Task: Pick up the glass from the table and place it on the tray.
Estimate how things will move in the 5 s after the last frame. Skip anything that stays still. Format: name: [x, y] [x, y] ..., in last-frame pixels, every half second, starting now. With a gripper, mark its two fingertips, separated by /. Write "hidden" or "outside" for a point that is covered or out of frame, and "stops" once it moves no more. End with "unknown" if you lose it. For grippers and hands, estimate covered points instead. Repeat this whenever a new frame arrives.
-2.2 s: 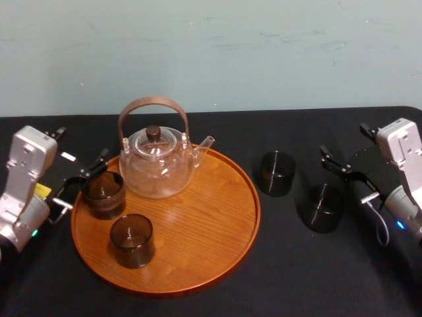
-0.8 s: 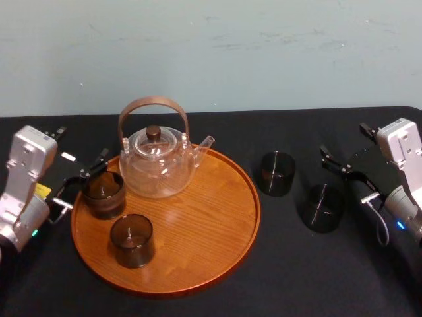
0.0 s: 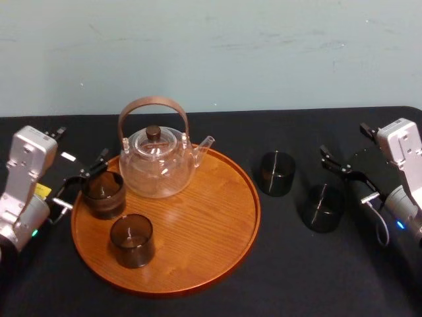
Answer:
robot's right gripper: [325, 145]/[362, 126] [325, 145]/[362, 126] [324, 142]/[362, 122] [325, 153]/[365, 131] [325, 180]/[364, 159] [320, 199]/[358, 179] [324, 208]/[362, 190] [326, 216]/[363, 200] [321, 214]/[357, 200] [307, 209]/[341, 194] [300, 206]/[333, 191]

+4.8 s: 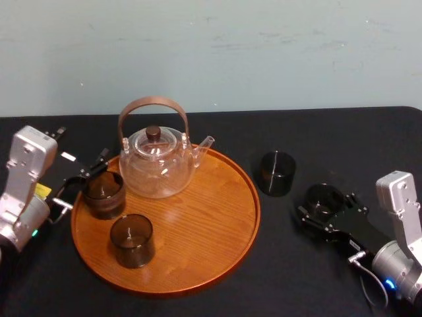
dark tinted glass cup: [322, 207] [320, 206] [320, 206] [318, 202] [304, 194] [260, 206] [216, 217] [194, 225] [190, 234] [189, 238] [189, 239]
robot's right gripper: [302, 207]/[335, 192] [300, 205]/[333, 191] [301, 204]/[331, 191] [301, 201]/[330, 188] [288, 192]/[318, 175] [238, 208]/[265, 186] [198, 224]/[222, 197] [175, 232]/[199, 205] [170, 241]/[193, 214] [170, 245]/[193, 217] [169, 246]/[195, 216]

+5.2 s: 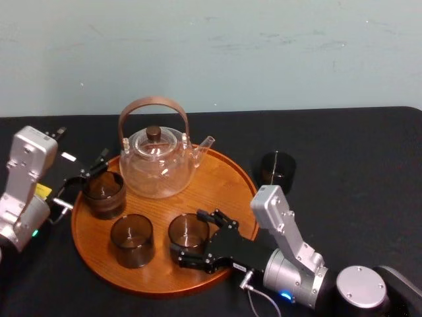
robot's right gripper: [171, 243]/[197, 213] [194, 227]/[222, 195] [270, 203]/[305, 180] [315, 183]/[351, 167] [295, 181]/[328, 165] [277, 182]/[308, 163] [270, 180]/[301, 162] [268, 176]/[298, 158] [263, 172]/[292, 155] [261, 170]/[289, 154] [262, 170]/[288, 154]

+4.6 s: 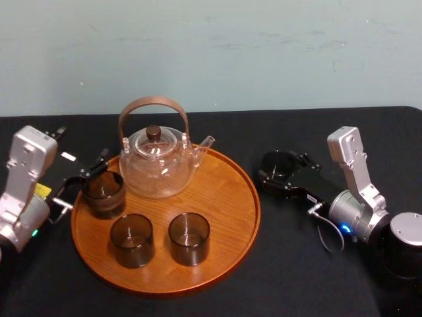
dark tinted glass cup: [278, 173] [279, 172] [279, 172] [280, 171] [268, 168] [257, 165] [246, 164] [238, 169] [230, 175] [223, 180] [222, 182]
robot's right gripper: [261, 170]/[289, 154] [262, 169]/[288, 154] [263, 170]/[288, 154] [263, 169]/[288, 154] [264, 162]/[290, 146] [244, 162]/[269, 142] [230, 165]/[255, 144] [222, 170]/[246, 149] [212, 175]/[235, 153] [207, 180]/[230, 159] [206, 184]/[228, 163]

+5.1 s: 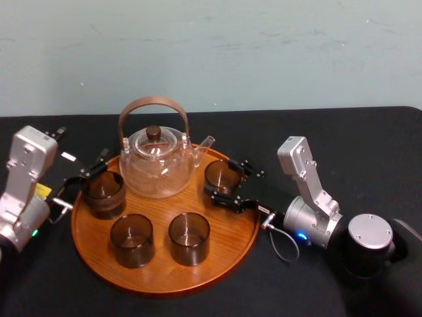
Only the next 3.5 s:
robot's right gripper: [206, 184]/[228, 163] [206, 184]/[229, 162] [205, 185]/[230, 161] [211, 175]/[236, 152] [238, 158]/[267, 135] [279, 153]/[311, 132] [288, 157]/[321, 138] [290, 157]/[324, 139]

